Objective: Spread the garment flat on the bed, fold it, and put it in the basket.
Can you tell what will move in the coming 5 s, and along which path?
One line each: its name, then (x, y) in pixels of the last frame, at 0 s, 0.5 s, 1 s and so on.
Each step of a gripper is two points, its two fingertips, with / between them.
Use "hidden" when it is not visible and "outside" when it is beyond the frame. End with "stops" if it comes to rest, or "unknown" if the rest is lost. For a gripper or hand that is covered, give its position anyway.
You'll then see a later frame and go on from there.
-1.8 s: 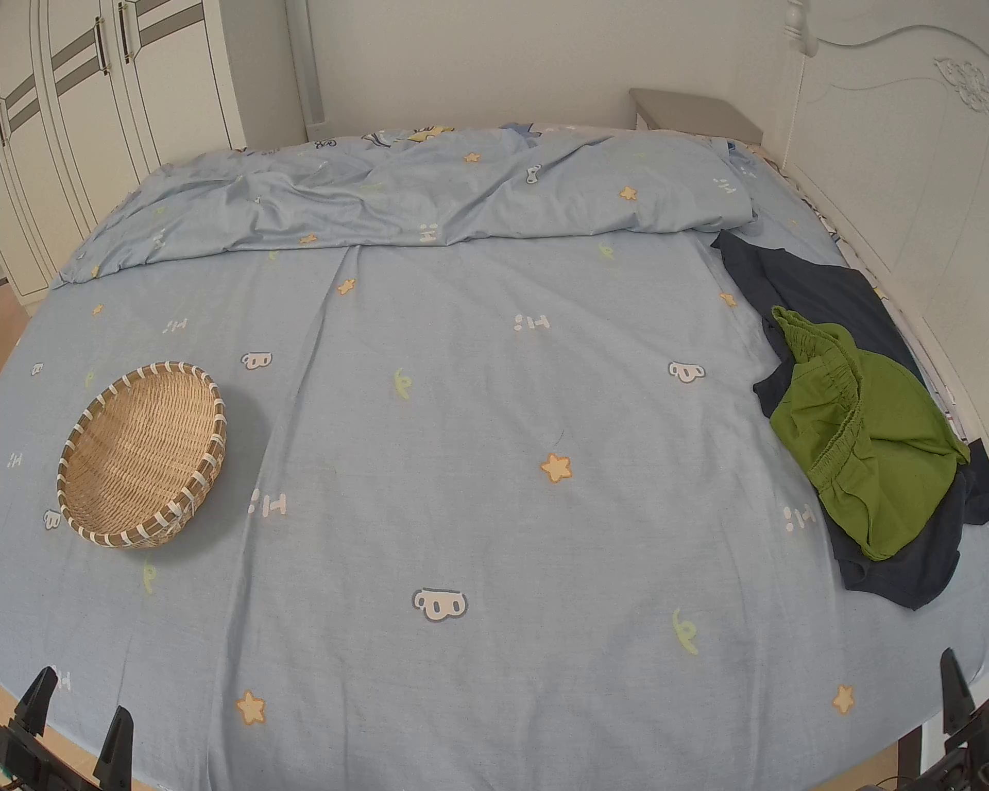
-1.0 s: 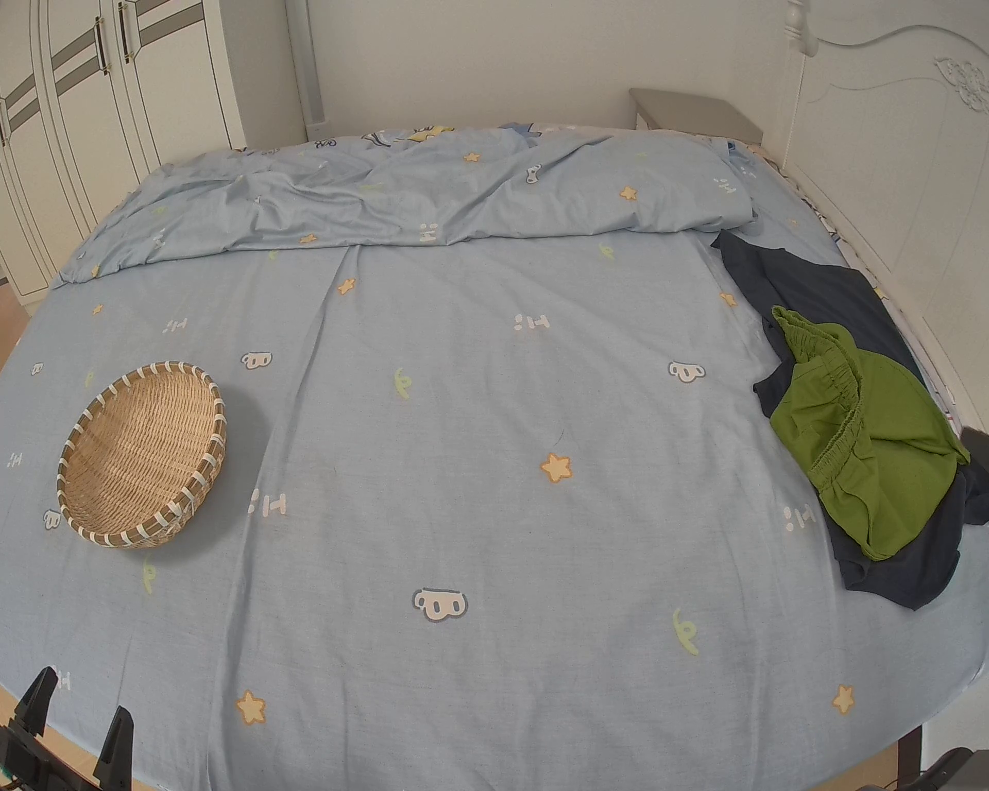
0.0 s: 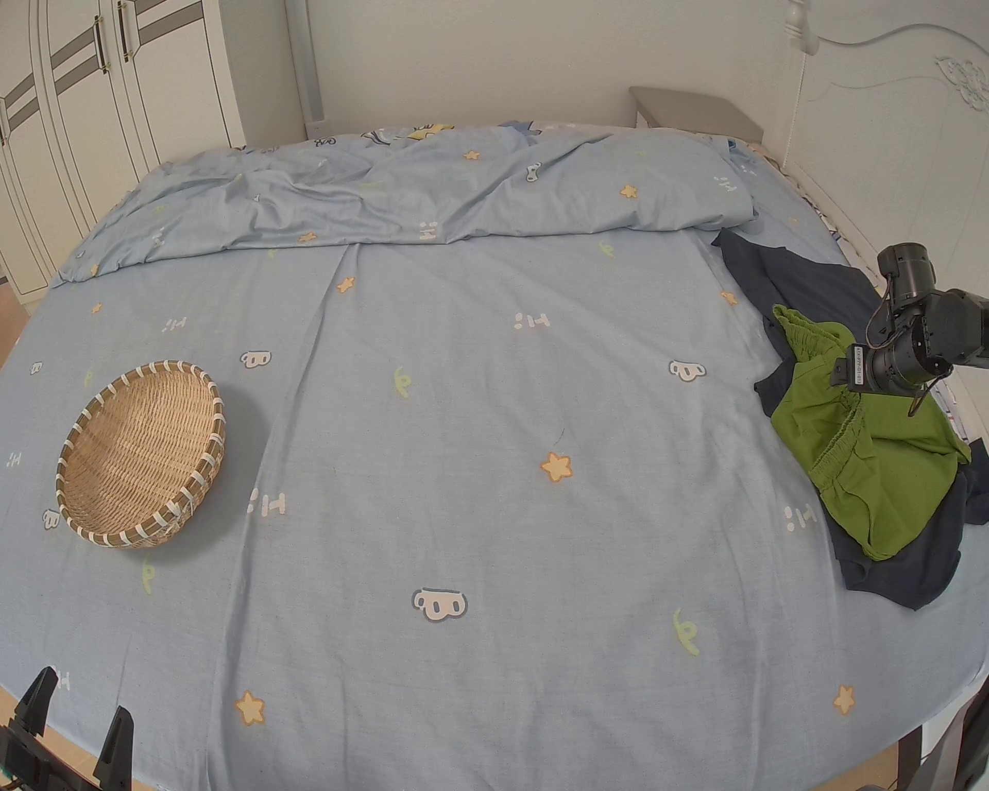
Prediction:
green drawstring shorts: (864, 436) (865, 436) (865, 435) (856, 432) (805, 446) (683, 490) (586, 529) (569, 547) (541, 556) stops
robot's left gripper: (49, 664)/(119, 705) (49, 664)/(119, 705) (49, 664)/(119, 705) (49, 664)/(119, 705) (49, 664)/(119, 705) (49, 664)/(119, 705) (49, 664)/(119, 706) (42, 659)/(111, 700) (18, 607)/(73, 658) (172, 615)/(214, 643) (258, 618)/(295, 644)
robot's right gripper: (830, 384)/(890, 387) (835, 397)/(875, 399) (839, 408)/(845, 409) (809, 378)/(815, 380) (706, 364)/(715, 366) (499, 331)/(513, 334) (424, 390)/(438, 392) (340, 448)/(468, 450) (370, 449)/(494, 453) (589, 403)/(669, 435) (739, 422)/(780, 456)

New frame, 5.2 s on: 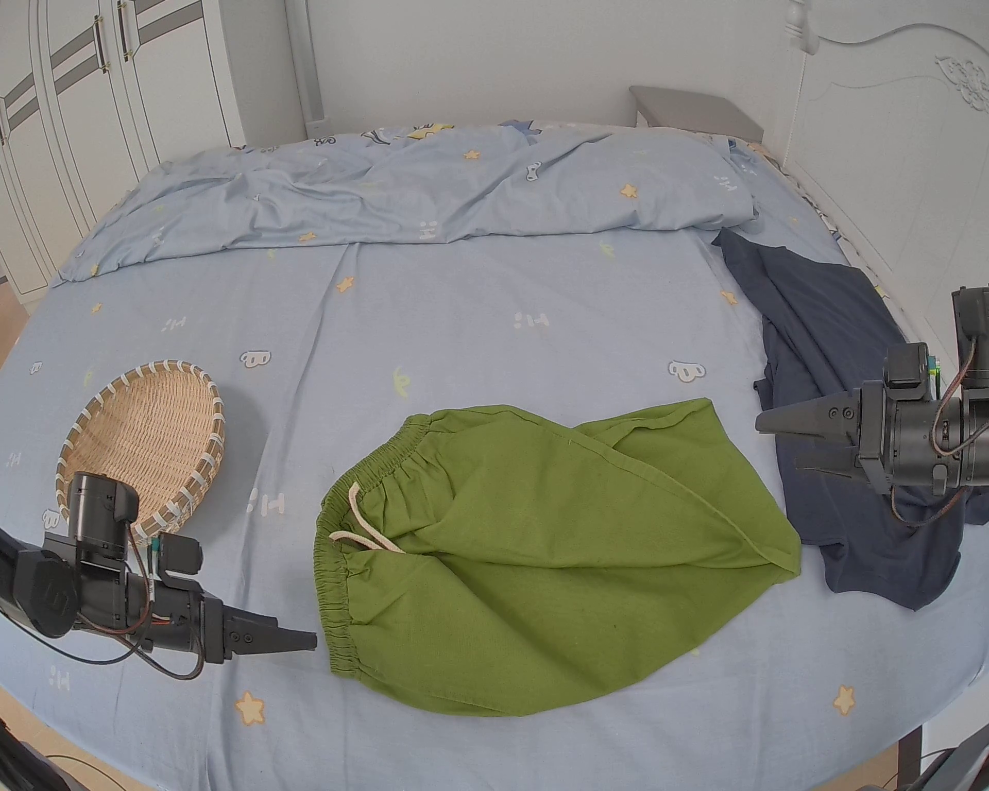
green drawstring shorts: (541, 556) (541, 556) (541, 556) (541, 556) (532, 558) (501, 568) (495, 570) (496, 570) (496, 570) (497, 572) (503, 579)
robot's left gripper: (273, 617)/(308, 634) (310, 612)/(346, 630) (337, 633)/(373, 653) (360, 651)/(363, 652) (312, 640)/(314, 639) (246, 662)/(248, 661) stops
robot's right gripper: (754, 425)/(792, 458) (758, 427)/(795, 460) (758, 429)/(795, 461) (757, 430)/(795, 462) (753, 449)/(792, 476) (741, 553)/(786, 559) (754, 633)/(797, 623) (722, 613)/(758, 604) (712, 629)/(745, 622) (720, 628)/(729, 626) (740, 628)/(742, 628)

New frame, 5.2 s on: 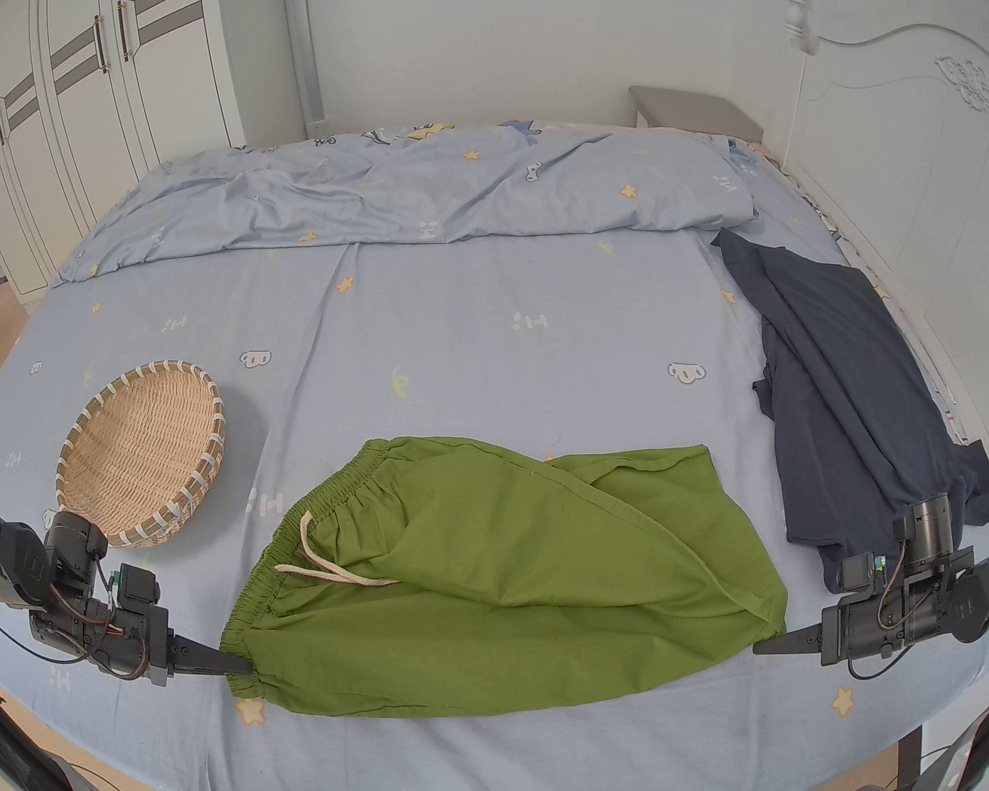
green drawstring shorts: (505, 582) (502, 610) (501, 626) (501, 636) (502, 637) (502, 637) (502, 637) (502, 637) (498, 633) (491, 626) (485, 621)
robot's left gripper: (243, 662)/(244, 661) (226, 683)/(228, 681) (232, 712)/(234, 710) (222, 725)/(250, 706) (185, 642)/(214, 616) (218, 509)/(267, 488) (320, 472)/(377, 452) (355, 494)/(409, 475) (379, 491)/(384, 489) (330, 452)/(335, 449) (319, 442)/(323, 440)
robot's right gripper: (750, 647)/(752, 647) (762, 682)/(764, 681) (757, 728)/(759, 727) (728, 745)/(761, 727) (769, 683)/(800, 667) (802, 498)/(830, 487) (788, 477)/(816, 467) (776, 490)/(805, 477) (773, 493)/(803, 481) (772, 495)/(802, 483) (762, 540)/(795, 529)

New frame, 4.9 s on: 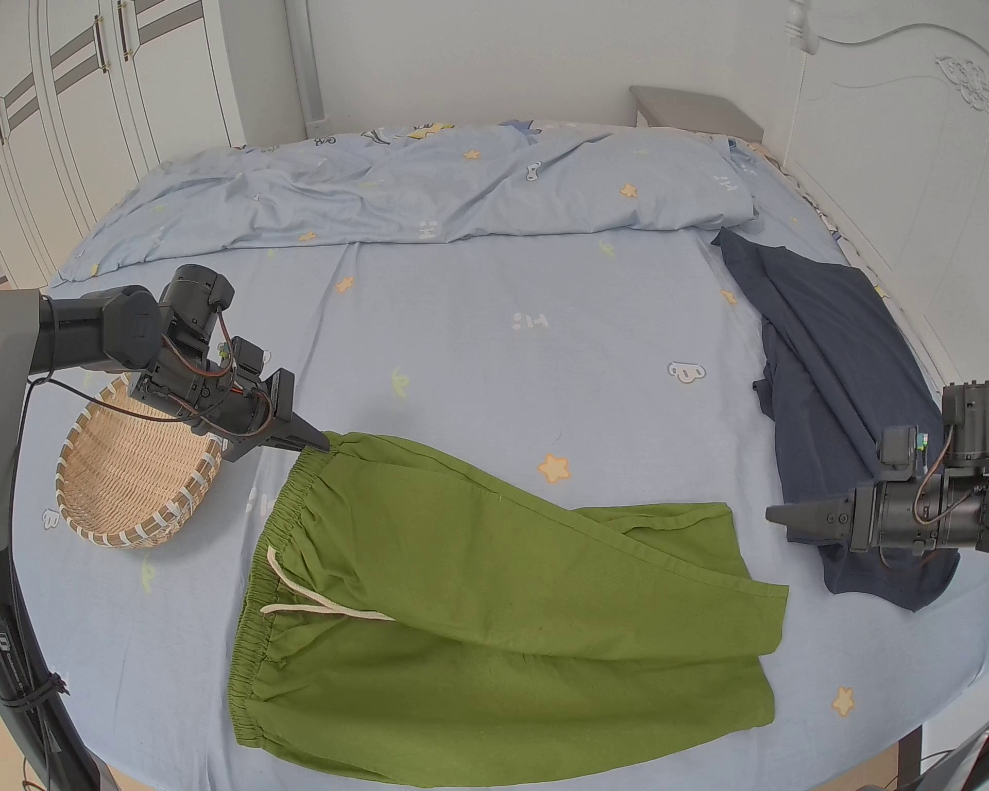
green drawstring shorts: (485, 621) (485, 621) (485, 621) (485, 621) (486, 620) (496, 609) (508, 586) (510, 563) (508, 545) (508, 530) (506, 528)
robot's left gripper: (318, 443)/(322, 440) (320, 442)/(325, 439) (320, 442)/(324, 440) (320, 441)/(324, 439) (317, 441)/(322, 439) (308, 435)/(313, 432) (292, 425)/(296, 422) (276, 403)/(280, 401) (270, 373)/(273, 371) (274, 362)/(278, 360) (278, 364)/(281, 362)
robot's right gripper: (764, 515)/(796, 504) (750, 608)/(787, 595) (735, 609)/(773, 597) (750, 606)/(753, 605) (764, 591)/(767, 590) (834, 567)/(836, 564) (821, 490)/(822, 488) (762, 347)/(764, 348) (716, 314)/(719, 314) (704, 314)/(707, 315) (690, 327)/(693, 327)

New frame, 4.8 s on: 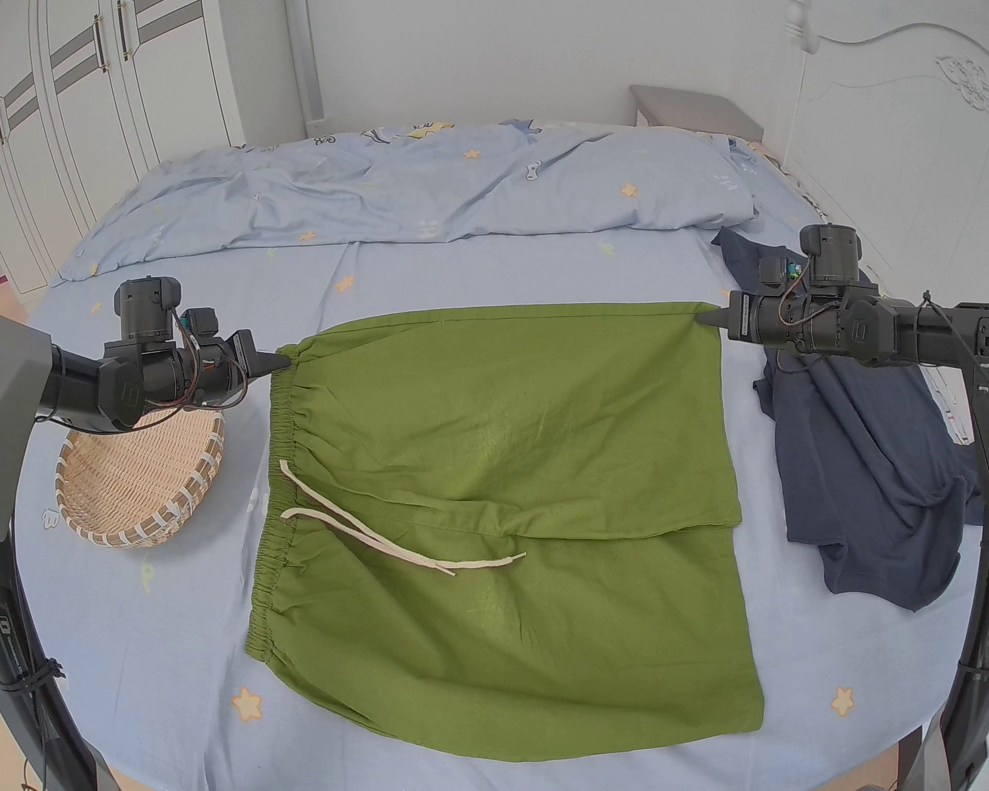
green drawstring shorts: (507, 525) (505, 533) (507, 552) (507, 552) (507, 552) (507, 552) (507, 552) (507, 552) (506, 558) (502, 569) (502, 572)
robot's left gripper: (277, 360)/(280, 358) (282, 366)/(286, 364) (274, 382)/(317, 357) (263, 424)/(306, 389) (232, 561)/(264, 520) (236, 644)/(270, 626) (253, 650)/(285, 627) (263, 637)/(280, 626) (261, 661)/(264, 659) (252, 687)/(254, 686) (251, 697)/(254, 696)
robot's right gripper: (697, 320)/(700, 321) (686, 334)/(691, 335) (664, 333)/(709, 342) (699, 375)/(744, 391) (729, 490)/(771, 498) (741, 538)/(781, 538) (745, 537)/(784, 537) (744, 538)/(784, 538) (742, 550)/(782, 549) (732, 595)/(772, 591) (731, 682)/(763, 670)

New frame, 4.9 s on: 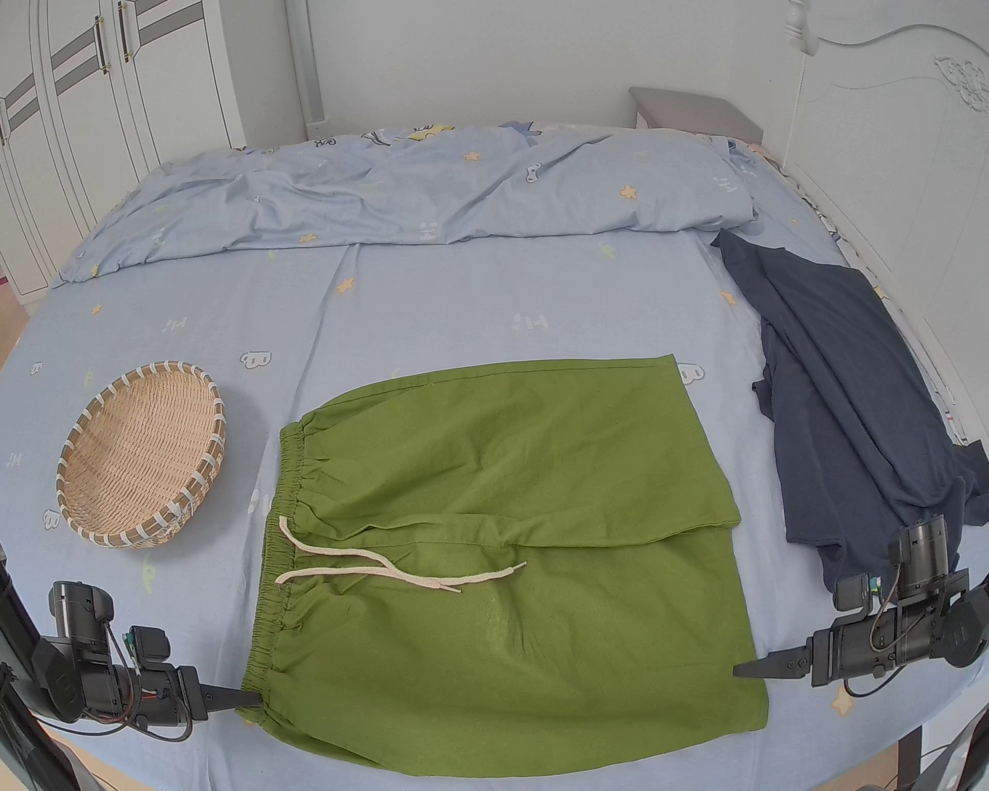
green drawstring shorts: (502, 572) (502, 572) (502, 572) (502, 572) (501, 572) (502, 563) (503, 555) (505, 543) (509, 518) (514, 492) (518, 471)
robot's left gripper: (252, 696)/(255, 695) (251, 698)/(254, 697) (253, 697)/(256, 696) (252, 695)/(255, 694) (243, 688)/(246, 687) (244, 717)/(248, 716) (241, 724)/(244, 723) (214, 588)/(217, 583) (229, 458)/(232, 451) (245, 435)/(248, 429) (247, 441)/(249, 435)
robot's right gripper: (730, 670)/(764, 660) (727, 716)/(755, 705) (709, 728)/(736, 714) (704, 728)/(729, 715) (721, 728)/(723, 727) (734, 771)/(736, 769) (742, 745)/(744, 743) (766, 569)/(768, 570) (753, 393)/(755, 396) (716, 351)/(719, 354) (713, 349)/(716, 352)

